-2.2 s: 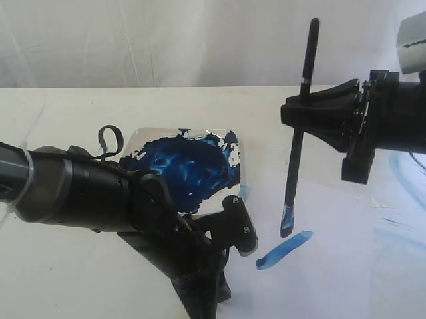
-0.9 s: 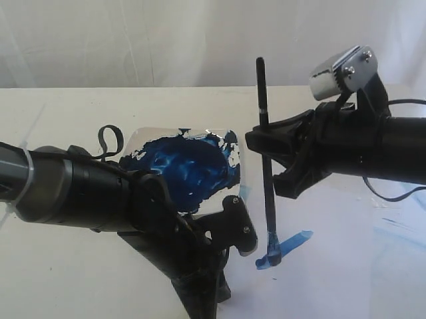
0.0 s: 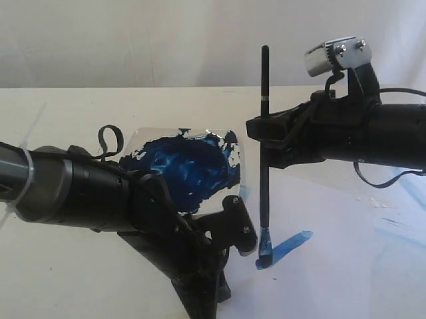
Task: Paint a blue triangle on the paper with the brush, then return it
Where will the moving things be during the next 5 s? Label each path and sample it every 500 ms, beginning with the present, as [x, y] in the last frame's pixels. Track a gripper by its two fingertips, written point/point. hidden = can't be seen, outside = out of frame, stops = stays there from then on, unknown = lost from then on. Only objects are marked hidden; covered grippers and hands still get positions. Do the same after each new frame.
black paintbrush: [265, 158] [260, 161] [259, 162] [264, 163] [270, 155] [272, 159] [270, 159] [270, 163] [277, 171] [290, 172] [307, 177]
robot's right gripper: [247, 129]/[253, 126] [243, 134]/[249, 131] [241, 133]/[246, 131] [247, 135]/[253, 133] [259, 132]/[265, 131] [258, 128]/[264, 126] [258, 124]/[265, 123] [257, 130]/[263, 129] [262, 141]/[268, 141] [277, 136]/[283, 135] [290, 144]/[297, 143]

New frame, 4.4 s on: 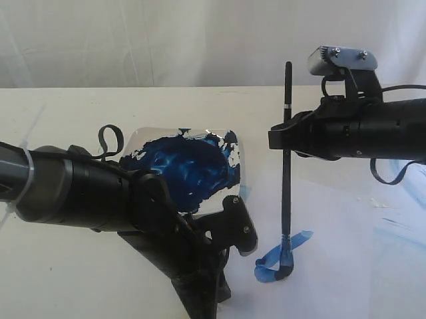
black paintbrush: [286, 171] [303, 176] [317, 176] [325, 168] [330, 158] [322, 143] [315, 136] [312, 144] [308, 151] [308, 159] [318, 176]
robot's right gripper: [272, 137]/[279, 137] [287, 143]/[294, 141] [301, 142]/[308, 140] [308, 143]/[315, 141] [317, 120]/[325, 118] [322, 106]/[329, 105] [309, 105]/[317, 105] [301, 114]/[309, 113] [297, 121]/[304, 120] [294, 125]/[301, 124] [299, 141]/[306, 139]

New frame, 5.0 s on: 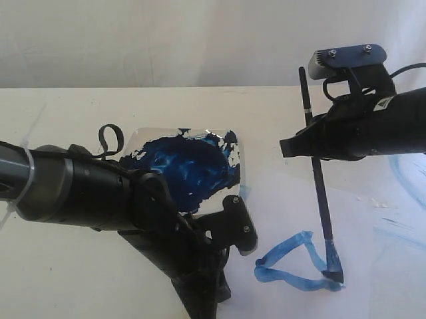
black paintbrush: [318, 176] [318, 155] [318, 134] [315, 128] [333, 110] [309, 96] [240, 77] [212, 97] [208, 126] [204, 141] [204, 149]
robot's left gripper: [223, 299]/[224, 302] [224, 299]/[225, 302] [224, 299]/[225, 302] [224, 299]/[225, 302] [198, 237]/[200, 239] [44, 149]/[46, 152] [14, 148]/[17, 151] [22, 142]/[25, 144] [24, 140]/[27, 142] [32, 143]/[35, 145] [33, 144]/[36, 146]
robot's right gripper: [299, 141]/[306, 139] [306, 129]/[314, 127] [307, 102]/[315, 101] [300, 101]/[308, 99] [321, 66]/[330, 65] [330, 38]/[338, 43] [258, 2]/[264, 9] [242, 68]/[244, 75] [236, 104]/[238, 109] [240, 128]/[242, 133] [238, 132]/[240, 137]

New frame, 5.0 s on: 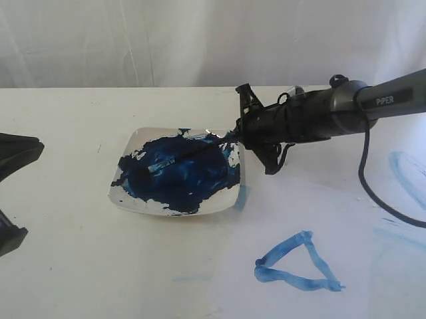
robot's left gripper: [33, 144]/[36, 146] [33, 144]/[36, 146] [37, 146]/[39, 148] [37, 146]/[39, 148] [13, 141]/[16, 144] [47, 195]/[50, 197] [50, 205]/[52, 207] [47, 207]/[49, 210] outside outside outside
robot's right gripper: [238, 132]/[240, 137] [236, 141]/[238, 147] [235, 141]/[237, 147] [233, 131]/[238, 143] [237, 107]/[246, 117] [290, 127]/[296, 129] [349, 125]/[352, 125] [357, 120]/[359, 120] stops

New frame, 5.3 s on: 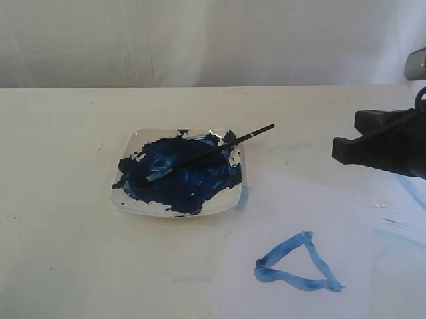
robot's right gripper: [358, 119]/[361, 118] [358, 119]/[361, 118] [358, 119]/[361, 118] [358, 119]/[361, 118] [403, 75]/[406, 75] outside outside outside outside outside outside

